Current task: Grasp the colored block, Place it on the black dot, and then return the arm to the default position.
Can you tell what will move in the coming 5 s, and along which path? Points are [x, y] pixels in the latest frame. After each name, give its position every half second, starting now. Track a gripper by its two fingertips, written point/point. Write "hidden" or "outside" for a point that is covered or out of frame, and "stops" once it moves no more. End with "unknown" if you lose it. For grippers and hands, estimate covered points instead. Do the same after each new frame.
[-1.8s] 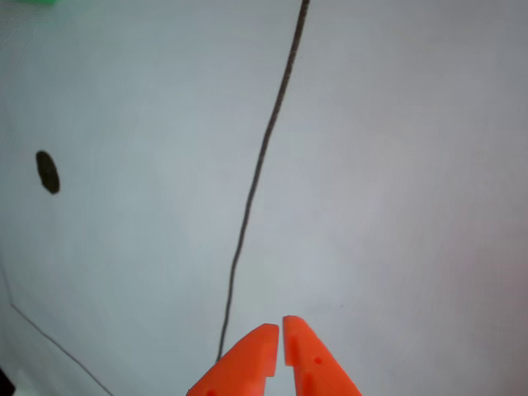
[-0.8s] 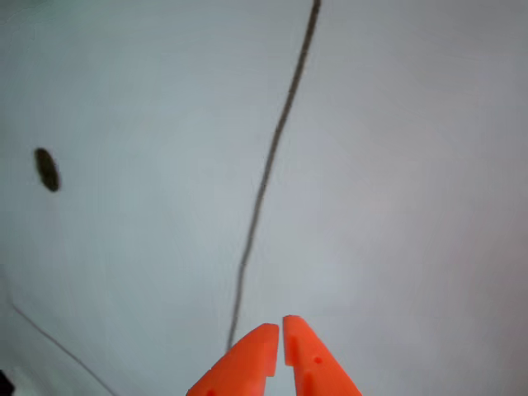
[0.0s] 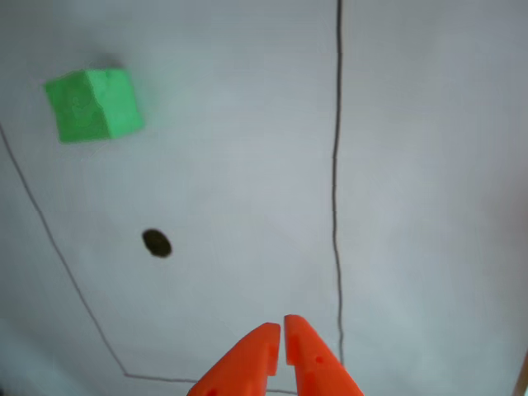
green block: [95, 105] [117, 205] [141, 234] [252, 253] [293, 258] [260, 254] [203, 267] [152, 307] [148, 330] [202, 331] [243, 328]
orange gripper: [275, 324]/[291, 316] [275, 324]/[291, 316] [274, 324]/[291, 316] [274, 325]/[290, 317] [274, 325]/[290, 317] [196, 318]/[290, 317] [81, 329]/[290, 318] [30, 340]/[290, 318] [55, 336]/[290, 318] [134, 325]/[290, 318] [186, 319]/[290, 318]

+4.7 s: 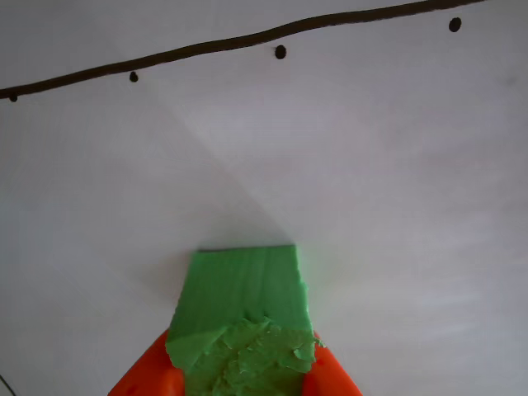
green block: [243, 328] [243, 328] [243, 328] [243, 328] [243, 328] [243, 328] [243, 328] [243, 328] [209, 331] [184, 326] [299, 233]
orange gripper: [186, 319]/[290, 318] [186, 319]/[290, 318] [187, 319]/[290, 318] [188, 319]/[290, 318] [188, 319]/[290, 318] [188, 319]/[290, 318] [188, 319]/[290, 318] [188, 319]/[290, 318] [104, 326]/[289, 317] [0, 367]/[289, 316] [0, 370]/[290, 316]

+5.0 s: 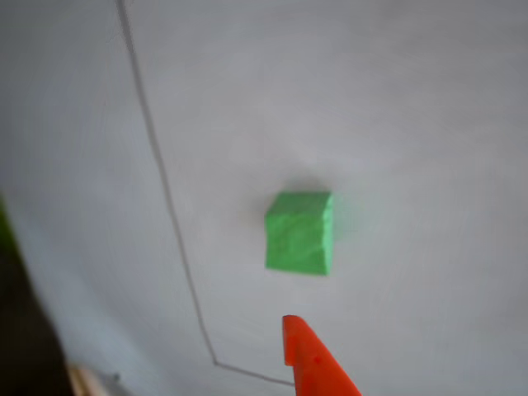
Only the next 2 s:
green block: [299, 233] [280, 271] [221, 236] [163, 200] [104, 164]
orange gripper: [0, 370]/[290, 316] [118, 320]/[289, 318] [169, 322]/[288, 317] [220, 324]/[288, 317] [271, 326]/[288, 317]

